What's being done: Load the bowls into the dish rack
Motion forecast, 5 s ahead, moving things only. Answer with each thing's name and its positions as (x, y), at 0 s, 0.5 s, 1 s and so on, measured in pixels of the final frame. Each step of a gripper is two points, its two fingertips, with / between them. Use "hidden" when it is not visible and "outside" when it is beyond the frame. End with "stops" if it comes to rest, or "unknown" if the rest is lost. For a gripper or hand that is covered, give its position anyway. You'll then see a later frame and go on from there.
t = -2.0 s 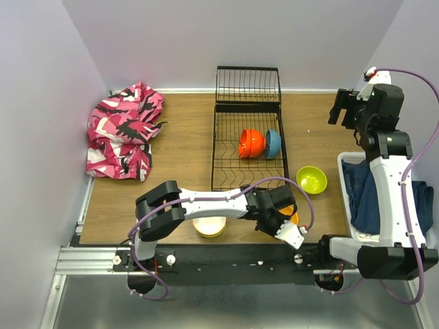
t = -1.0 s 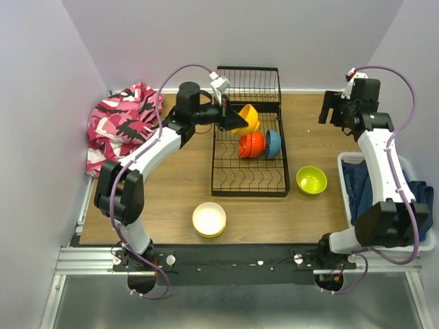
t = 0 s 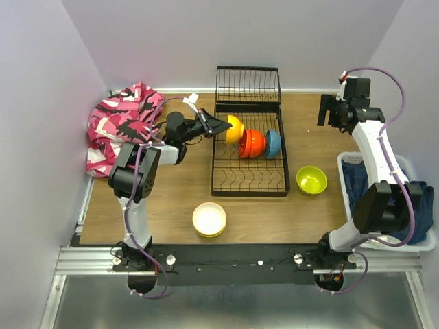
yellow-orange bowl: (235, 129) (235, 136) (238, 138) (237, 139) (234, 141) (230, 143) stops
robot's left gripper: (231, 124)/(231, 124) (232, 130)/(232, 130) (235, 130)/(235, 130) (234, 131)/(234, 131) (230, 133)/(230, 133) (223, 134)/(225, 132) (208, 141)/(217, 139) (241, 115)/(253, 136) (292, 177)/(288, 189) (309, 203)/(303, 212) (316, 194)/(313, 202)
robot's right gripper: (321, 121)/(344, 123) (322, 121)/(345, 123) (320, 125)/(343, 126) (320, 126)/(343, 127) (319, 130)/(342, 131) (319, 131)/(342, 132) (323, 134)/(347, 135) (329, 132)/(355, 136) (367, 106)/(396, 118) (372, 114)/(401, 127) (368, 120)/(396, 132)

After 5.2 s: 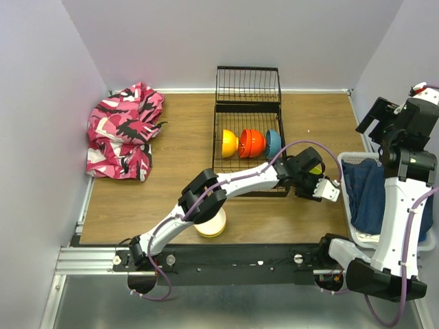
lime green bowl: (311, 180) (311, 178) (305, 169) (291, 150) (280, 167) (273, 169) (270, 173) (271, 173) (268, 172) stops
robot's left gripper: (317, 190)/(314, 199) (308, 196)/(308, 197) (309, 190)/(309, 190) (296, 158)/(296, 158) (287, 162)/(287, 162) (273, 161)/(273, 161) (275, 161)/(275, 161) (275, 161)/(275, 161) (269, 171)/(277, 160) (253, 167)/(265, 156) (244, 166)/(258, 167)
robot's right gripper: (366, 121)/(393, 133) (361, 125)/(387, 137) (358, 125)/(383, 137) (352, 132)/(375, 144) (349, 136)/(374, 146) (347, 139)/(371, 149) (346, 145)/(370, 155) (345, 147)/(369, 157) (343, 147)/(366, 157) (342, 147)/(365, 156) (340, 146)/(362, 156)

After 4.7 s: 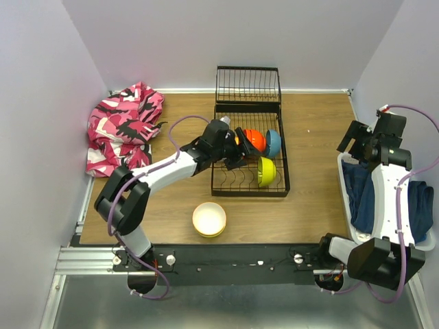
white bowl with dark stripes: (209, 218) (209, 218) (209, 218) (209, 218) (211, 215) (234, 187) (249, 167) (253, 163) (252, 168) (253, 168) (248, 170)
robot's left gripper: (247, 163)/(260, 154) (222, 175)/(231, 186) (201, 209)/(198, 224) (202, 230)/(200, 236) (204, 234)/(204, 234) (230, 208)/(230, 208) (255, 172)/(255, 172) (255, 160)/(255, 160) (252, 163)/(252, 163) (251, 161)/(251, 161) (246, 168)/(247, 165)
robot's right gripper: (341, 146)/(363, 156) (339, 146)/(363, 153) (334, 145)/(357, 151) (334, 147)/(358, 152) (334, 147)/(358, 153) (334, 148)/(357, 153) (337, 144)/(361, 150) (340, 149)/(365, 154) (341, 155)/(365, 160) stops

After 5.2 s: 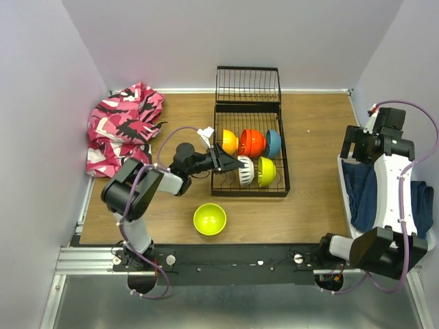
lime green bowl: (210, 220) (210, 220) (210, 220) (210, 218) (217, 207) (229, 174) (234, 154) (234, 153) (230, 153) (229, 159) (231, 166)
robot's left gripper: (241, 165)/(244, 163) (218, 175)/(226, 179) (196, 210)/(193, 224) (203, 226)/(196, 237) (201, 233)/(201, 233) (233, 187)/(233, 187) (241, 153)/(241, 153) (234, 157)/(234, 157) (227, 150)/(227, 150) (225, 158)/(225, 158) (227, 162)/(227, 162)
robot's right gripper: (343, 155)/(369, 160) (338, 158)/(362, 164) (337, 154)/(362, 161) (338, 156)/(364, 162) (338, 156)/(364, 162) (336, 155)/(361, 161) (337, 150)/(361, 157) (338, 152)/(362, 159) (338, 152)/(362, 159) (337, 154)/(361, 160) (336, 156)/(360, 163)

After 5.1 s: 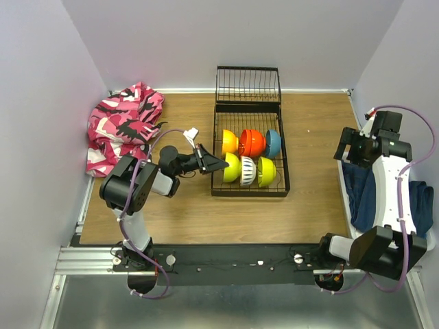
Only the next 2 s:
robot's left gripper: (229, 163)/(229, 163) (230, 166)/(230, 166) (225, 164)/(231, 161) (202, 160)/(216, 163) (175, 135)/(192, 147)

